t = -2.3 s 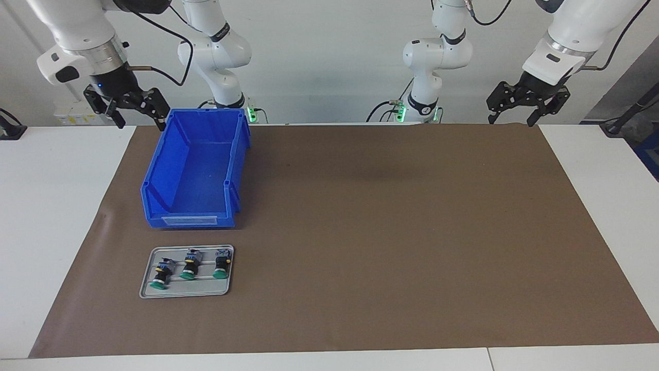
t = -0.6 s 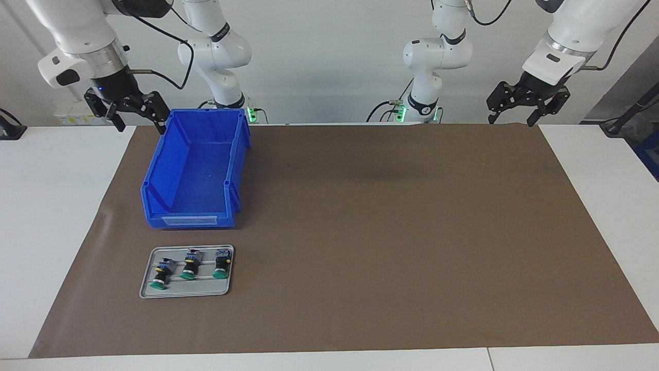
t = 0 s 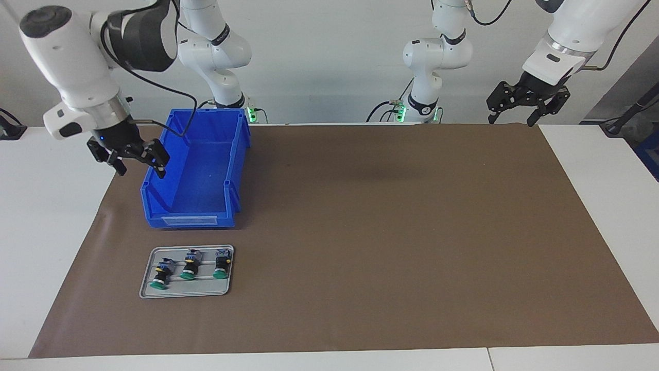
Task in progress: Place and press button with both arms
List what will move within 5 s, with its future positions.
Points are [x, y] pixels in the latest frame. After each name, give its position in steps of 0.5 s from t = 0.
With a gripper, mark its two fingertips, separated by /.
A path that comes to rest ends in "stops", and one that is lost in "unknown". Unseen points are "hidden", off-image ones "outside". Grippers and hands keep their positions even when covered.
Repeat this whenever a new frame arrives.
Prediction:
green-capped push button: [191, 265] [191, 265] [191, 265] [191, 265] [191, 265] [188, 263] [203, 252] [263, 230] [318, 210] [330, 207] [342, 204]
robot's right gripper: [126, 174]/[162, 177] [158, 241]/[192, 242] [171, 257]/[204, 256] [176, 260]/[207, 258] [181, 259]/[204, 258] [184, 264]/[195, 264] [194, 242]/[204, 247] [276, 222]/[281, 231] [341, 201]/[343, 209] [355, 200]/[356, 207] [351, 201]/[352, 209]

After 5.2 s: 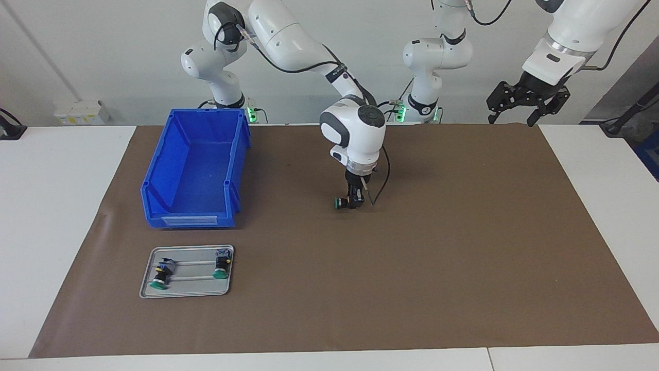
robot's left gripper: [493, 121]/[530, 122] [493, 121]/[530, 122] [493, 121]/[530, 122] [493, 121]/[530, 122] [493, 121]/[530, 122] [493, 120]/[529, 122] [476, 118]/[513, 124] [441, 130]/[473, 142] [414, 142]/[436, 160] [370, 164]/[386, 183] [346, 171]/[359, 190]
robot's right gripper: [350, 198]/[352, 208] [339, 188]/[347, 209] [287, 181]/[305, 201] [205, 182]/[233, 197] [142, 158]/[178, 167] [103, 130]/[141, 135] [115, 130]/[151, 136] [117, 131]/[154, 135] [123, 132]/[161, 135] stops

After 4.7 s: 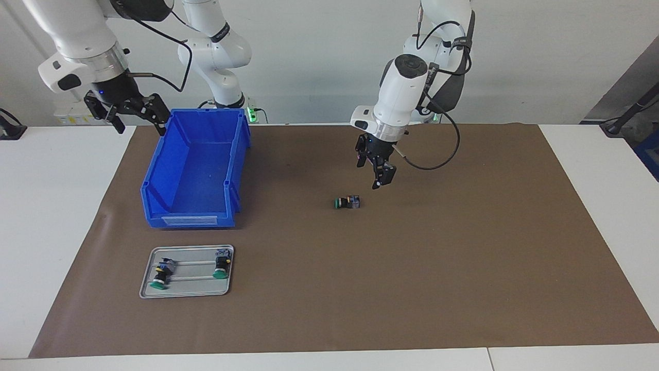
green-capped push button: [347, 203] [347, 203] [347, 203] [347, 203] [347, 203] [345, 202] [345, 204] [361, 207] [375, 213] [393, 210] [410, 208]
robot's left gripper: [360, 168]/[375, 188] [338, 175]/[351, 194] [331, 186]/[343, 204] [332, 191]/[342, 208] [335, 194]/[344, 210] [337, 200]/[341, 208] [338, 203]/[342, 210] [356, 205]/[363, 212] [370, 213]/[377, 219] [390, 208]/[397, 216] [408, 205]/[415, 214]

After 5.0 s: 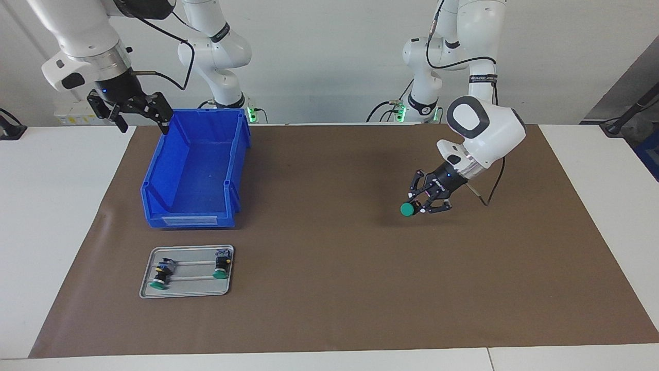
green-capped push button: [410, 208] [418, 200] [409, 197] [393, 201] [384, 208] [378, 206] stops
robot's left gripper: [407, 205]/[414, 214] [415, 198]/[423, 207] [409, 193]/[416, 202] [390, 197]/[397, 206] [384, 205]/[390, 214] [376, 203]/[383, 211] stops

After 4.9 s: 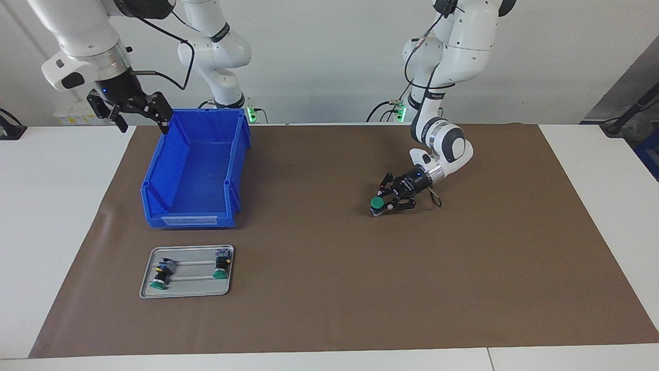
robot's left gripper: [375, 203]/[381, 211] [377, 204]/[383, 212] [377, 201]/[388, 214] [381, 202]/[393, 216] [378, 199]/[391, 215] [372, 192]/[388, 214] [368, 190]/[383, 212] [369, 190]/[383, 212] [371, 187]/[386, 211] [383, 191]/[402, 213] [393, 190]/[414, 212]

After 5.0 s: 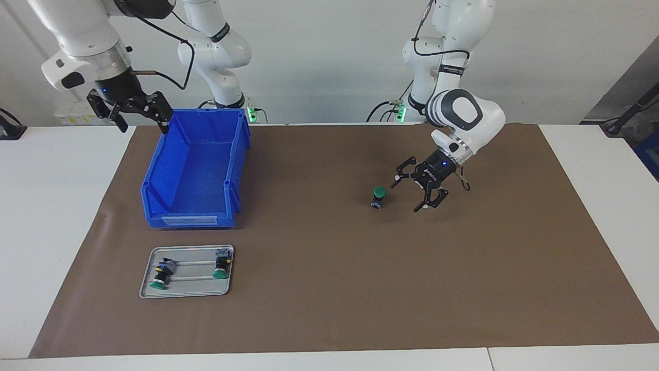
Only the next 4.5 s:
robot's left gripper: [394, 190]/[415, 211] [392, 192]/[416, 210] [401, 192]/[425, 210] [400, 187]/[430, 200] [379, 187]/[393, 190] [384, 187]/[385, 187] [380, 187]/[381, 187] [378, 191]/[378, 191] [379, 192]/[379, 192] [388, 189]/[389, 189]

